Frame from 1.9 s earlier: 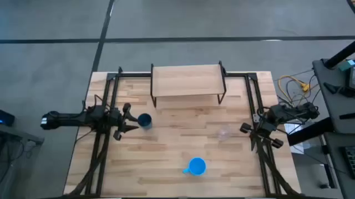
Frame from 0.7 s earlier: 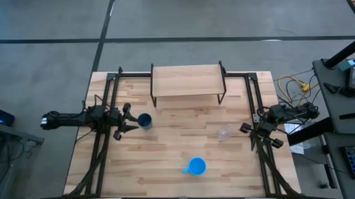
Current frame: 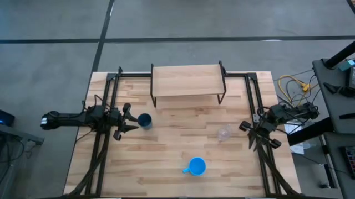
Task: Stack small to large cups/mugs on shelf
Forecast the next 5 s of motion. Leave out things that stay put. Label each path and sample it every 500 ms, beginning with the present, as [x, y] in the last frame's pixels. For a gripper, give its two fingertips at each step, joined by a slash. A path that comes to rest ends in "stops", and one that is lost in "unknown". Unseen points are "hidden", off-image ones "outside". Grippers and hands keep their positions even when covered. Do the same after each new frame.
robot's left gripper: [141, 124]/[139, 128] [141, 124]/[140, 129] [140, 119]/[140, 124] [127, 102]/[125, 107] [129, 101]/[128, 106] [140, 100]/[139, 105] [147, 99]/[146, 104] [144, 103]/[141, 108] [145, 108]/[142, 114] [153, 113]/[152, 119] [162, 115]/[161, 120]
robot's right gripper: [253, 151]/[250, 149] [244, 142]/[241, 140] [240, 125]/[238, 123] [248, 117]/[246, 115] [247, 113]/[245, 111] [245, 114]/[243, 112] [232, 122]/[231, 119] [224, 125]/[223, 122] [225, 126]/[225, 123] [229, 126]/[229, 123] [230, 126]/[230, 123]

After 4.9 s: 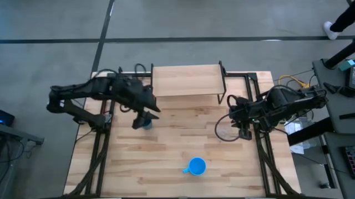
robot's right gripper: [231, 126]/[231, 123] [230, 126]/[230, 123] [231, 130]/[231, 128] [224, 128]/[223, 125] [223, 128]/[222, 126] [222, 128]/[221, 127] [222, 128]/[221, 126] [223, 128]/[222, 126] [221, 128]/[220, 126] [223, 129]/[222, 127] [221, 125]/[221, 125]

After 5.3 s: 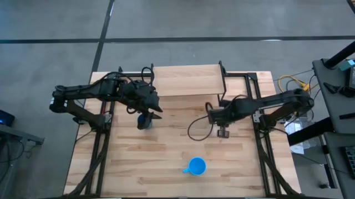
clear plastic cup: [219, 127] [220, 88] [213, 72] [210, 69] [212, 72] [214, 76] [214, 78] [212, 77] stops
robot's left gripper: [163, 112]/[162, 118] [154, 94]/[155, 99] [138, 69]/[141, 74] [139, 81]/[141, 86] [140, 82]/[143, 87] [142, 82]/[144, 88] [146, 84]/[149, 89] stops
robot's right gripper: [218, 121]/[218, 121] [228, 78]/[228, 78] [222, 62]/[222, 62] [216, 59]/[216, 59] [216, 66]/[216, 66] [219, 71]/[219, 71] [218, 72]/[218, 72] [216, 73]/[216, 73] [214, 68]/[214, 68] stops

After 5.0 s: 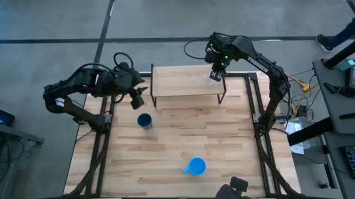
robot's left gripper: [145, 82]/[148, 87] [145, 82]/[148, 87] [145, 82]/[148, 87] [145, 82]/[148, 87] [145, 82]/[148, 87] [143, 85]/[145, 90] [137, 90]/[140, 95] [121, 88]/[124, 92] [122, 100]/[125, 104] [133, 111]/[135, 115] [141, 117]/[143, 120]
robot's right gripper: [214, 71]/[214, 71] [213, 70]/[213, 70] [213, 71]/[213, 71] [212, 72]/[213, 70] [213, 66]/[214, 63] [211, 81]/[212, 79] [214, 106]/[214, 104] [219, 111]/[220, 108] [221, 118]/[222, 116] [217, 126]/[218, 124] [208, 128]/[209, 127]

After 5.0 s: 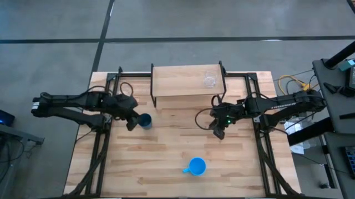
dark blue cup: [145, 121] [145, 121] [145, 121] [145, 121] [145, 121] [144, 121] [144, 120] [146, 113] [150, 101] [159, 89] [160, 79]
robot's left gripper: [141, 117]/[143, 120] [148, 121]/[149, 125] [149, 126]/[151, 129] [151, 122]/[154, 125] [146, 120]/[148, 123] [145, 117]/[147, 121] [145, 119]/[146, 121] [146, 115]/[146, 115] [150, 103]/[150, 103] [160, 94]/[160, 94] [161, 81]/[161, 81]
robot's right gripper: [208, 128]/[209, 127] [210, 136]/[210, 134] [209, 137]/[210, 135] [209, 137]/[209, 135] [209, 137]/[209, 135] [208, 137]/[209, 135] [208, 137]/[209, 135] [208, 137]/[209, 135] [211, 136]/[211, 134] [210, 134]/[210, 132] [210, 134]/[210, 132]

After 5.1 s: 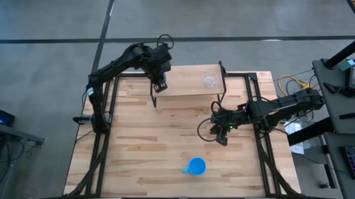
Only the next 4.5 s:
robot's left gripper: [161, 81]/[161, 81] [164, 84]/[164, 84] [164, 84]/[164, 84] [164, 81]/[165, 83] [165, 74]/[166, 77] [159, 70]/[160, 73] [156, 74]/[157, 77] [151, 79]/[152, 83] stops
robot's right gripper: [210, 133]/[210, 131] [209, 132]/[210, 130] [209, 132]/[210, 130] [209, 132]/[210, 130] [209, 132]/[210, 130] [209, 132]/[209, 130] [205, 129]/[205, 127] [205, 149]/[205, 147] [199, 155]/[199, 153] [197, 158]/[197, 155]

